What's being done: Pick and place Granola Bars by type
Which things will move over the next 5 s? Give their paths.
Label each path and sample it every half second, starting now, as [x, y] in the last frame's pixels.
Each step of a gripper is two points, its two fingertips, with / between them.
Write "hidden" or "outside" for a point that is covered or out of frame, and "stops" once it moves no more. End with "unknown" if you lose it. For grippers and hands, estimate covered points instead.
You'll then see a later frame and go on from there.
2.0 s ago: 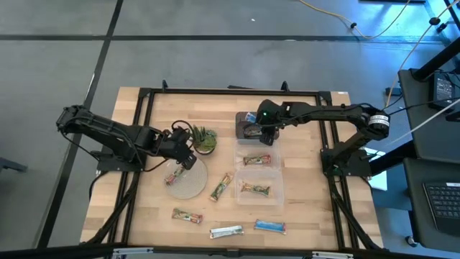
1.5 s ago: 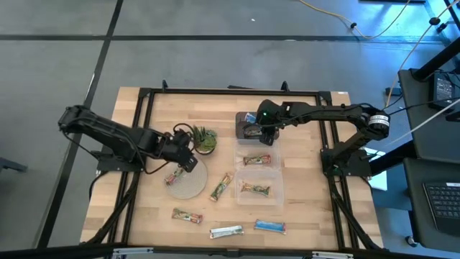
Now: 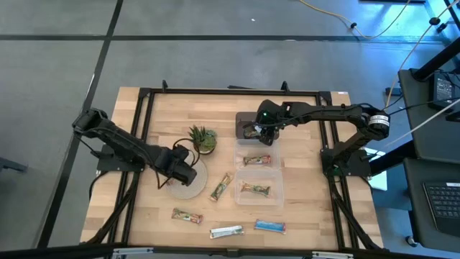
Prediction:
red granola bar: [175, 175] [175, 175] [175, 175] hidden hidden hidden hidden [240, 152] [243, 148] stops
robot's left gripper: [176, 164]/[187, 171] [174, 167]/[186, 175] [177, 170]/[187, 177] [178, 169]/[184, 173] [180, 169]/[183, 172] [186, 172]/[188, 174] [221, 164]/[223, 167] [242, 151]/[244, 155] [242, 145]/[244, 149] [242, 145]/[244, 149] [241, 143]/[245, 153]
robot's right gripper: [261, 133]/[265, 125] [261, 133]/[265, 125] [262, 133]/[265, 125] [262, 133]/[265, 125] [262, 133]/[265, 125] [257, 135]/[260, 126] [248, 158]/[246, 149] [238, 167]/[235, 156] [234, 163]/[232, 153] [234, 160]/[233, 156] [238, 159]/[237, 155]

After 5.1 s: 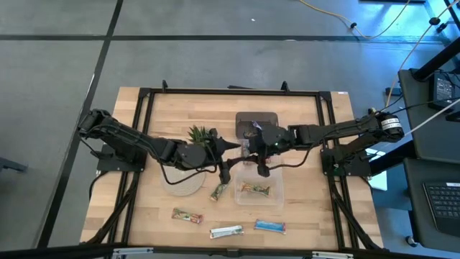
red granola bar: [246, 149] [258, 150] [262, 149] [263, 149] [264, 149] [263, 149] stops
green and orange granola bar: [221, 186] [221, 186] hidden hidden hidden hidden hidden hidden hidden [247, 177] [258, 181]
robot's left gripper: [241, 146]/[244, 157] [226, 156]/[230, 166] [224, 167]/[228, 175] [221, 181]/[225, 188] [218, 185]/[223, 192] [216, 185]/[221, 192] [216, 185]/[220, 191] [216, 187]/[218, 189] [223, 181]/[224, 183] [245, 178]/[246, 180] [256, 182]/[256, 184]
robot's right gripper: [242, 159]/[241, 155] [261, 150]/[261, 147] [266, 155]/[266, 151] [266, 155]/[266, 151] [267, 154]/[267, 151] [267, 159]/[267, 153] [266, 160]/[267, 152] [266, 160]/[267, 152] [265, 157]/[266, 149] [266, 154]/[267, 145] [269, 154]/[270, 146]

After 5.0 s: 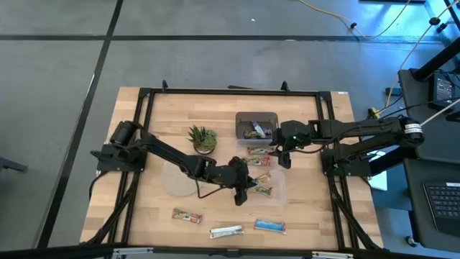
green and orange granola bar: [258, 181] [257, 185] [256, 192] [255, 199] stops
red granola bar: [187, 216] [187, 216] [187, 216] [187, 216] hidden hidden hidden hidden hidden hidden [236, 162]
robot's left gripper: [256, 182]/[256, 184] [254, 188]/[254, 190] [253, 189]/[254, 193] [245, 185]/[245, 193] [208, 201]/[207, 210] [197, 210]/[196, 218] [193, 214]/[192, 222] [196, 216]/[195, 224] [196, 213]/[196, 220] [200, 210]/[201, 214] [221, 182]/[222, 185]

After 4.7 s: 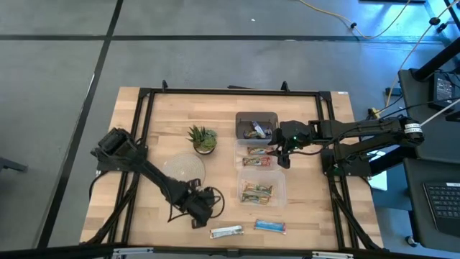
red granola bar: hidden [236, 162] [255, 144] [255, 149] [255, 151] [257, 156] stops
robot's left gripper: [205, 204]/[205, 207] [238, 163]/[239, 166] [260, 143]/[260, 146] [258, 148]/[258, 151] [258, 149]/[259, 152] [259, 147]/[260, 155] [262, 150]/[262, 158] [260, 180]/[260, 190] [253, 202]/[252, 213] [251, 207]/[250, 218] [250, 210]/[248, 221]
robot's right gripper: [267, 154]/[268, 145] [269, 152]/[270, 143] [275, 153]/[276, 145] [275, 154]/[277, 146] [272, 153]/[273, 144] [269, 157]/[271, 147] [278, 196]/[279, 185] [285, 230]/[285, 218] [280, 231]/[281, 221] [278, 234]/[278, 223] [277, 232]/[277, 222]

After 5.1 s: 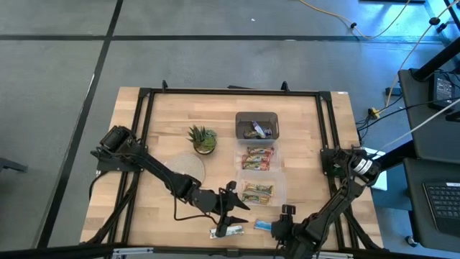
light blue snack bar: [270, 227] [270, 227] [269, 231] [264, 211] [258, 185] [252, 159] [254, 153] [258, 152] stops
robot's left gripper: [250, 210]/[248, 221] [246, 212]/[244, 223] [243, 219]/[240, 230] [233, 229]/[229, 239] [233, 229]/[230, 239] [230, 222]/[227, 230] [227, 196]/[225, 204] [225, 184]/[223, 193] [230, 177]/[231, 186] [232, 193]/[233, 203] [230, 205]/[231, 216]
robot's right gripper: [276, 233]/[277, 222] [276, 233]/[277, 224] [276, 232]/[277, 228] [275, 227]/[274, 223] [268, 195]/[267, 191] [264, 161]/[263, 156] [263, 154]/[262, 150] [265, 158]/[264, 154] [268, 154]/[267, 150] [266, 156]/[266, 150] [266, 158]/[266, 148]

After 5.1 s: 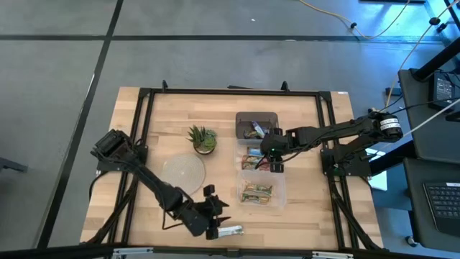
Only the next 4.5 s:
white and green snack bar: [226, 232] [226, 232] [226, 232] [228, 229] [233, 214] [239, 199] [252, 189] [258, 189] stops
robot's left gripper: [230, 206]/[231, 217] [228, 221]/[229, 232] [228, 227]/[228, 237] [228, 225]/[228, 232] [229, 219]/[230, 223] [238, 197]/[238, 200] [254, 184]/[254, 187] [262, 187]/[263, 190] stops
robot's right gripper: [266, 158]/[266, 148] [266, 157]/[266, 148] [264, 157]/[265, 147] [264, 155]/[265, 146] [261, 155]/[261, 145] [261, 157]/[261, 147] [278, 159]/[280, 150] [288, 171]/[289, 161] stops

